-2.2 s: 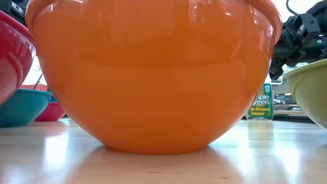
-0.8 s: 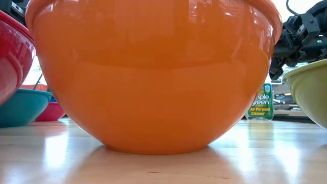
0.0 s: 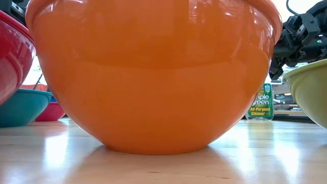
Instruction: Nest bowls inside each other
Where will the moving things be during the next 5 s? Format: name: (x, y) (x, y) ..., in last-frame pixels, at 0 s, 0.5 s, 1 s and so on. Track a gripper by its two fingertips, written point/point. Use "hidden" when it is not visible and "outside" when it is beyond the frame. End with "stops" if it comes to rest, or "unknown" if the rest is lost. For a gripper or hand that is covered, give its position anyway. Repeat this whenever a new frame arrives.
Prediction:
orange bowl: (154, 69) (154, 69) (154, 69) (154, 69) (154, 69) (154, 69) (154, 69) (154, 69) (149, 58) (136, 31) (123, 4)
robot's left gripper: (80, 28)/(75, 22) (80, 28)/(75, 22) (82, 22)/(79, 15) (81, 16)/(78, 9) (80, 12)/(75, 5) (81, 23)/(67, 9) (80, 14)/outside (81, 10)/outside outside stops
robot's right gripper: (249, 53)/(246, 61) (249, 53)/(246, 61) (249, 53)/(246, 61) (245, 35)/(244, 45) (217, 29)/(219, 37) (178, 45)/(182, 49) (179, 56)/(186, 62) (185, 89)/(190, 90) (182, 93)/(183, 93) (179, 61)/(179, 62) (151, 11)/(152, 13)

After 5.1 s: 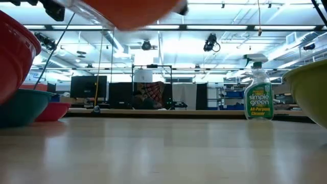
orange bowl: (122, 0) hidden hidden (13, 41) hidden hidden hidden hidden hidden hidden hidden
large red bowl: (0, 66) (0, 66) (0, 66) (0, 75) (15, 71) (37, 65) (47, 66) stops
robot's left gripper: outside outside outside outside outside outside outside outside outside (73, 1)/outside (73, 1)/outside
robot's right gripper: (141, 3)/(142, 6) outside outside (17, 3)/(20, 7) (61, 58)/(64, 60) (75, 34)/(78, 37) (92, 57)/(95, 59) (95, 30)/(109, 46) (174, 35)/(179, 42) (246, 48)/(241, 52) outside/(308, 82)

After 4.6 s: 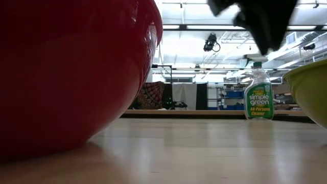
large red bowl: (50, 66) (50, 66) (50, 66) (50, 66) (50, 66) (50, 66) (54, 66) (58, 66) (61, 66) stops
yellow-green bowl: (326, 95) (326, 93) (320, 78) (291, 36) hidden hidden hidden hidden hidden hidden hidden
robot's left gripper: (73, 1)/outside (73, 1)/outside (73, 1)/outside (73, 1)/outside (74, 2)/outside (80, 8)/outside outside outside (75, 12)/outside (78, 46)/(68, 35) (66, 62)/(56, 54)
robot's right gripper: (275, 54)/(264, 57) outside/(312, 91) outside (275, 31)/(274, 33) outside (91, 15)/(93, 18) (103, 61)/(105, 63) (103, 41)/(113, 51) (139, 52)/(144, 55) (126, 18)/(133, 28) (101, 59)/(109, 61)

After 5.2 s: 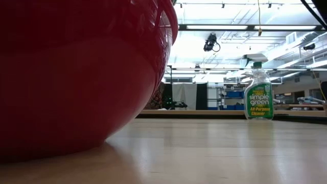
robot's left gripper: (66, 62)/(57, 56) (60, 73)/(47, 68) (53, 93)/(38, 91) (54, 69)/(40, 65) (65, 76)/(46, 77) (57, 92)/(39, 93) (49, 99)/(39, 100) (54, 84)/(54, 84) (69, 57)/(69, 57) (81, 8)/(80, 8) outside
robot's right gripper: (105, 71)/(112, 72) (129, 30)/(134, 34) (175, 56)/(178, 56) (168, 59)/(171, 60) (157, 50)/(161, 52) (151, 42)/(155, 45) (148, 40)/(153, 44) (149, 41)/(154, 45) (161, 47)/(166, 50) (170, 40)/(173, 42) (200, 49)/(202, 48)

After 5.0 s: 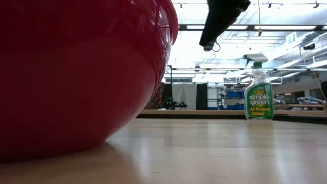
robot's left gripper: outside (78, 31)/(77, 31) (108, 33)/(78, 21) (89, 31)/(72, 27) (70, 73)/(66, 73) (61, 95)/(56, 95) (57, 102)/(52, 105) (55, 110)/(52, 112) (68, 97)/(67, 97) (72, 48)/(71, 48) outside
robot's right gripper: (200, 49)/(202, 48) (202, 43)/(204, 46) (198, 41)/(201, 45) (196, 28)/(199, 35) (185, 32)/(189, 38) (184, 29)/(187, 35) (182, 25)/(185, 32) (181, 25)/(185, 32) (181, 25)/(184, 32) (181, 27)/(185, 34) (179, 31)/(183, 37)

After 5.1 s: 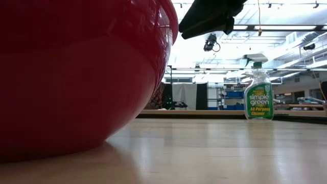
robot's left gripper: outside outside outside outside outside outside (63, 11)/(51, 1) (66, 21)/(59, 15) (54, 15)/(50, 12) (47, 2)/(47, 2) (52, 2)/(52, 2)
robot's right gripper: (179, 32)/(183, 38) (178, 31)/(182, 37) (179, 31)/(182, 37) (187, 21)/(188, 28) (211, 35)/(210, 41) (238, 21)/(236, 28) (251, 35)/(249, 40) (253, 49)/(252, 54) (254, 40)/(252, 45) (252, 47)/(252, 52) (252, 47)/(252, 52)

